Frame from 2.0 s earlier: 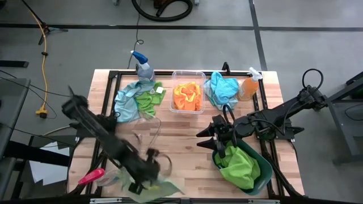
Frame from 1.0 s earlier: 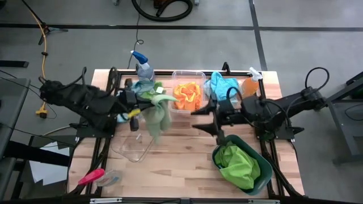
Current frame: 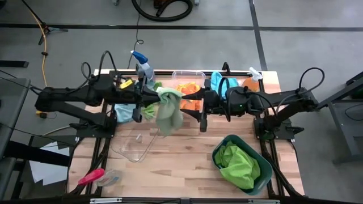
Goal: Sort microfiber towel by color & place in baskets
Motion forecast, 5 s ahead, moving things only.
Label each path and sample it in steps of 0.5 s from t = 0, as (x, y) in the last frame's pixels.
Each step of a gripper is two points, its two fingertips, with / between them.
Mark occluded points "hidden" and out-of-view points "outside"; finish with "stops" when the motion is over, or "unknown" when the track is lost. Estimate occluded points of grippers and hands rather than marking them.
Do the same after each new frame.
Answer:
pale green towel: (169, 110) (178, 113) (173, 115) (187, 121) (208, 128) (229, 135) (241, 156) (242, 162) (243, 164) stops
robot's left gripper: (164, 97)/(164, 97) (175, 99)/(175, 99) (176, 98)/(176, 98) (175, 97)/(175, 99) (155, 91)/(156, 98) (147, 88)/(149, 94) (152, 90)/(154, 96) stops
robot's right gripper: (181, 108)/(182, 97) (177, 109)/(178, 98) (172, 110)/(173, 100) (173, 106)/(173, 106) (201, 100)/(201, 100) (229, 129)/(229, 129) (237, 145)/(237, 145) (242, 170)/(242, 170) (233, 155)/(233, 155) (228, 160)/(228, 160) (227, 162)/(231, 161)

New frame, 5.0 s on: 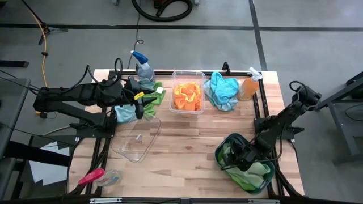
robot's left gripper: (154, 92)/(156, 98) (154, 92)/(156, 98) (157, 100)/(158, 106) (159, 99)/(158, 105) (158, 93)/(159, 99) (158, 91)/(159, 97) (154, 90)/(155, 96) (119, 90)/(124, 92) (130, 102)/(135, 103) (128, 102)/(133, 101) (128, 100)/(133, 100)
robot's right gripper: (227, 162)/(231, 161) (241, 152)/(247, 149) (217, 133)/(221, 129) (186, 119)/(186, 111) (186, 112)/(187, 103) (186, 112)/(187, 103) (186, 113)/(187, 104) (186, 114)/(187, 106) stops

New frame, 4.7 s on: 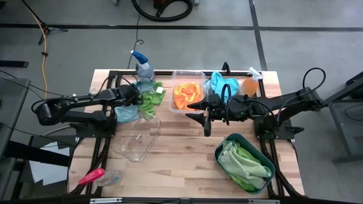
pale blue towel: (130, 101) (131, 100) (132, 97) (134, 82) (132, 86) (143, 108) (141, 122) (142, 126) (142, 130) (142, 134) (142, 136)
robot's left gripper: (129, 100)/(134, 100) (130, 100)/(132, 101) (131, 89)/(131, 89) (120, 62)/(120, 62) (123, 60)/(123, 60) (126, 88)/(126, 88) (130, 102)/(130, 102) (129, 117)/(129, 117) (134, 134)/(134, 134) (131, 131)/(131, 131) (141, 128)/(141, 128)

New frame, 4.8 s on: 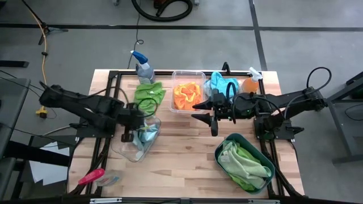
robot's left gripper: (138, 127)/(138, 127) (141, 135)/(141, 135) (143, 137)/(143, 137) (144, 137)/(144, 138) (146, 132)/(144, 138) (147, 118)/(146, 127) (158, 94)/(159, 104) (162, 94)/(162, 103) (163, 97)/(164, 106) stops
robot's right gripper: (192, 115)/(193, 108) (192, 115)/(193, 108) (192, 113)/(193, 106) (192, 114)/(194, 107) (192, 114)/(194, 107) (192, 114)/(194, 107) (192, 111)/(193, 104) (192, 111)/(194, 103) (205, 86)/(210, 82) (221, 90)/(227, 89) (218, 95)/(224, 95)

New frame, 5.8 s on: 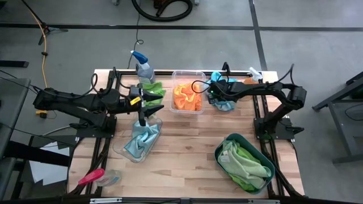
bright blue towel: (223, 88) (222, 89) (215, 88) (203, 96) (197, 100) (193, 105) (190, 109) (190, 112) (192, 113) stops
robot's left gripper: (163, 98)/(164, 106) (163, 97)/(164, 105) (162, 95)/(164, 103) (162, 91)/(163, 100) (162, 91)/(163, 100) (162, 92)/(164, 100) (174, 96)/(175, 106) (188, 102)/(189, 115) (195, 104)/(196, 116) (196, 108)/(196, 108) (195, 108)/(195, 108)
robot's right gripper: (220, 96)/(220, 95) (223, 84)/(223, 84) (222, 73)/(222, 73) (208, 94)/(208, 94) (202, 95)/(202, 95) (201, 97)/(201, 97) (196, 101)/(196, 101) (193, 106)/(193, 106) (193, 108)/(193, 108) (193, 108)/(193, 108) (196, 103)/(196, 100)

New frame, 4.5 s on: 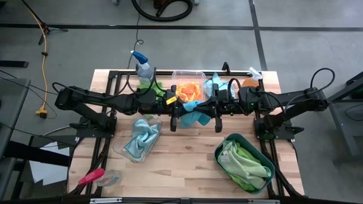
bright blue towel: (193, 113) (194, 113) (174, 107) (160, 117) (145, 128) (133, 137) stops
robot's left gripper: (196, 108)/(196, 108) (195, 108)/(195, 108) (175, 102)/(175, 102) (142, 119)/(142, 119) (141, 133)/(141, 133) (141, 141)/(141, 141) (145, 144)/(145, 145) (146, 141)/(144, 146) (141, 137)/(137, 144) (163, 111)/(163, 121) (173, 99)/(173, 106)
robot's right gripper: (193, 108)/(193, 108) (196, 103)/(196, 100) (209, 102)/(212, 91) (209, 104)/(213, 94) (209, 101)/(213, 91) (208, 101)/(213, 91) (208, 100)/(213, 90) (208, 100)/(213, 90) (208, 100)/(213, 90) (209, 102)/(214, 92) (206, 103)/(211, 92)

